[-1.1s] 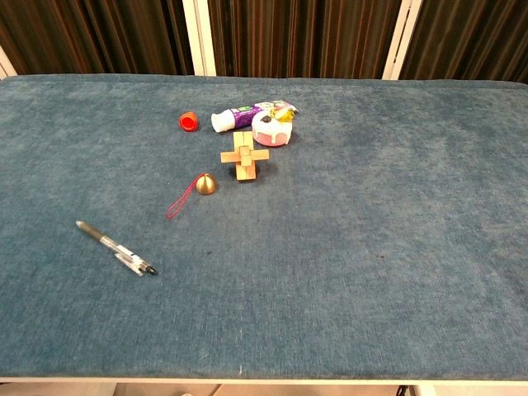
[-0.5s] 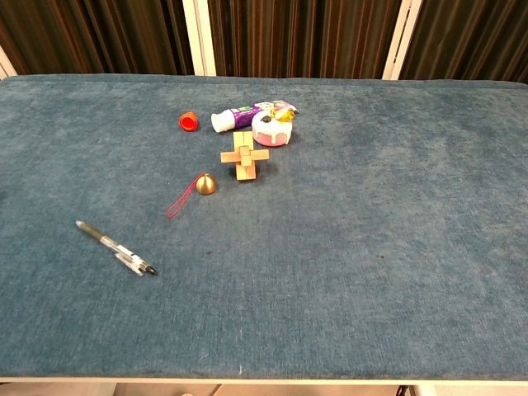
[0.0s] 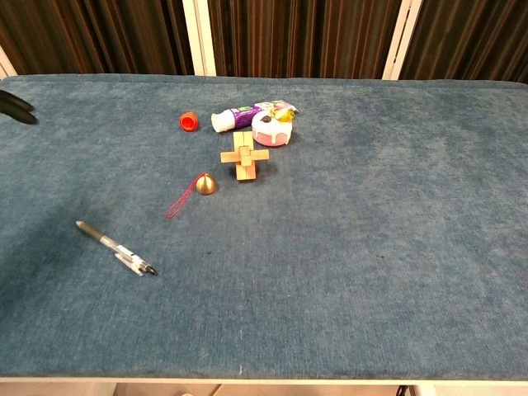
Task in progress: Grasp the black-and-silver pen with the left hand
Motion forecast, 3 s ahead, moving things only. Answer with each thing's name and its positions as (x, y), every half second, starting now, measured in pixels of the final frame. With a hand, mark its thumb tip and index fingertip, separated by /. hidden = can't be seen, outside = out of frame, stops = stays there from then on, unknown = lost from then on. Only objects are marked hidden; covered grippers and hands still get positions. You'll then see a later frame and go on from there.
left robot hand: (0, 202)/(37, 122) (78, 242)/(122, 185) (114, 251)/(143, 215) (109, 246)/(127, 225) (104, 247)/(116, 233) (102, 248)/(110, 240) (105, 250)/(109, 246)

